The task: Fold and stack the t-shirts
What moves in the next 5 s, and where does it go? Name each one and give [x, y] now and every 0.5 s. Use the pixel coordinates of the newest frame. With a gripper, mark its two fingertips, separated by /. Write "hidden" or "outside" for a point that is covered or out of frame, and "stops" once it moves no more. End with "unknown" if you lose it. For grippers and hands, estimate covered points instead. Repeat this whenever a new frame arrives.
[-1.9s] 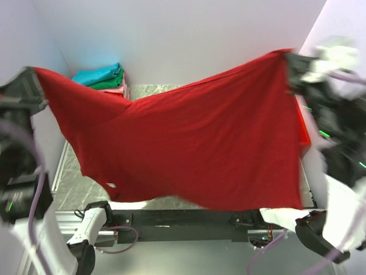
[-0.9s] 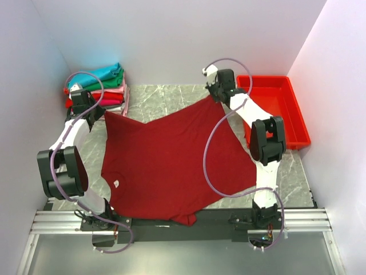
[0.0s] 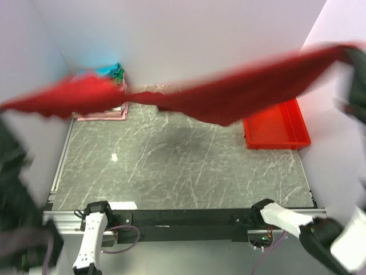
dark red t-shirt: [206, 92] [182, 146] [176, 179] [174, 180] [173, 161] [174, 162] [174, 163] [174, 163] [176, 166] [176, 168] [177, 169]
robot's left gripper: outside outside [101, 112]/[101, 112] [108, 110]/[108, 110] [105, 92]/[105, 92] [110, 102]/[110, 102] [109, 106]/[109, 106] [112, 114]/[112, 114] [116, 125]/[116, 125] [120, 132]/[120, 132] [121, 137]/[121, 137]
robot's right gripper: [345, 39]/[345, 39] [349, 56]/[349, 56] [230, 95]/[230, 95] [219, 103]/[219, 103] [223, 84]/[223, 84] [223, 90]/[223, 90] [222, 94]/[222, 94] [220, 91]/[220, 91] [220, 97]/[220, 97] [222, 100]/[222, 100] [224, 101]/[224, 101]

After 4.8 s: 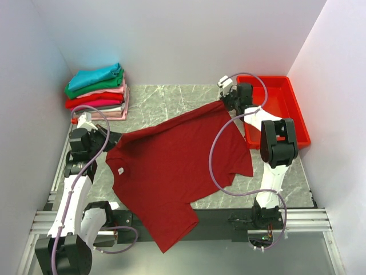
robot's left gripper: [121, 134]/[121, 134] [122, 140]/[122, 140] [122, 143]/[122, 143] [125, 148]/[125, 148] [128, 152]/[128, 152] [137, 166]/[138, 165] [132, 148]/[142, 143] [140, 143]/[150, 141] [146, 149]/[149, 148] [155, 155]/[155, 155] [163, 161]/[171, 159]
robot's right gripper: [224, 101]/[224, 101] [225, 102]/[225, 102] [227, 103]/[227, 103] [228, 103]/[237, 95] [223, 112]/[230, 102] [221, 115]/[228, 106] [220, 121]/[226, 111] [219, 128]/[224, 120] [218, 131]/[224, 123] [220, 130]/[226, 122] [222, 128]/[227, 120]

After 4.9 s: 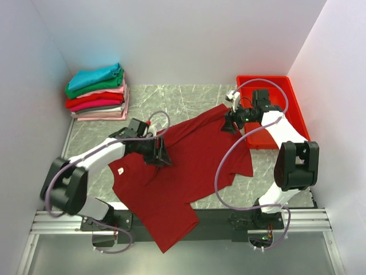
robot's left gripper: [163, 165]/[171, 163] [133, 144]/[148, 142] [119, 146]/[138, 143] [119, 146]/[138, 143] [120, 146]/[138, 143] [120, 146]/[138, 144] [126, 151]/[143, 147] [127, 152]/[144, 148] [128, 152]/[144, 148] [128, 152]/[144, 148] [125, 152]/[141, 146]
robot's right gripper: [221, 129]/[227, 121] [223, 107]/[231, 103] [225, 111]/[231, 108] [225, 114]/[230, 111] [230, 121]/[230, 121] [231, 119]/[236, 115] [221, 108]/[225, 105] [223, 121]/[228, 117] [226, 121]/[230, 117] [230, 120]/[230, 120] [233, 121]/[233, 121]

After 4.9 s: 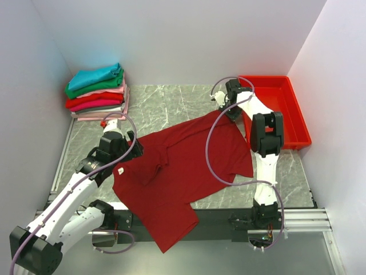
dark red t-shirt: [177, 171] [178, 171] [178, 171] [178, 171] [169, 166] [163, 161] [161, 160] [161, 160] [161, 160] [161, 160] [168, 156]
robot's left gripper: [126, 152]/[142, 147] [110, 153]/[121, 141] [108, 155]/[116, 144] [111, 152]/[115, 146] [104, 142]/[104, 142] [89, 137]/[97, 125] [111, 114]/[127, 109] [105, 129]/[122, 125] [106, 138]/[123, 134] [106, 137]/[123, 134] [111, 136]/[128, 134]
robot's right gripper: [233, 122]/[233, 122] [235, 119]/[235, 119] [227, 121]/[232, 114] [218, 132]/[223, 124] [217, 134]/[222, 127] [217, 144]/[220, 135] [205, 184]/[199, 173] [214, 138]/[218, 132] [217, 131]/[224, 129] [218, 130]/[220, 129] [224, 116]/[224, 116]

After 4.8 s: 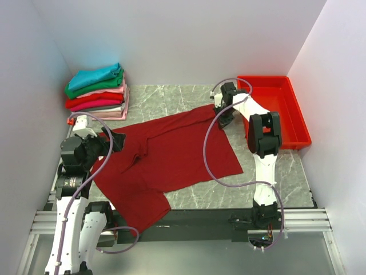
dark red t-shirt: [161, 160] [178, 148] [178, 148] [178, 148] [178, 148] [177, 149] [175, 152] [173, 155] stops
robot's left gripper: [107, 137]/[124, 134] [124, 136]/[137, 136] [163, 159]/[173, 166] [165, 213]/[174, 219] [158, 216]/[165, 220] [162, 217]/[163, 218] [162, 214]/[162, 214] [151, 224]/[151, 224] [146, 226]/[146, 226] stops
robot's right gripper: [221, 128]/[221, 128] [229, 108]/[235, 106] [215, 115]/[222, 108] [224, 144]/[227, 133] [225, 150]/[227, 139] [226, 151]/[228, 140] [234, 156]/[235, 145] [242, 163]/[241, 151] [255, 168]/[254, 156] [255, 167]/[253, 159] [252, 163]/[252, 163]

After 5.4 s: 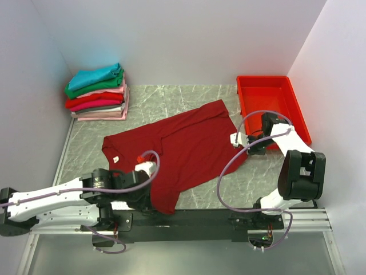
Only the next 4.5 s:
dark red t-shirt: [172, 155] [171, 152] [171, 148] [170, 146] stops
robot's left gripper: [152, 207]/[152, 207] [146, 184]/[146, 184] [139, 170]/[139, 170] [131, 152]/[131, 152] [129, 145]/[129, 145] [130, 143]/[130, 143] [130, 141]/[130, 141] [131, 136]/[131, 136] [131, 133]/[131, 133] [131, 133]/[131, 133]
robot's right gripper: [249, 154]/[249, 154] [243, 140]/[243, 140] [239, 131]/[239, 131] [236, 125]/[236, 125] [233, 122]/[233, 122] [233, 121]/[233, 121] [233, 120]/[233, 120] [234, 120]/[234, 120] stops

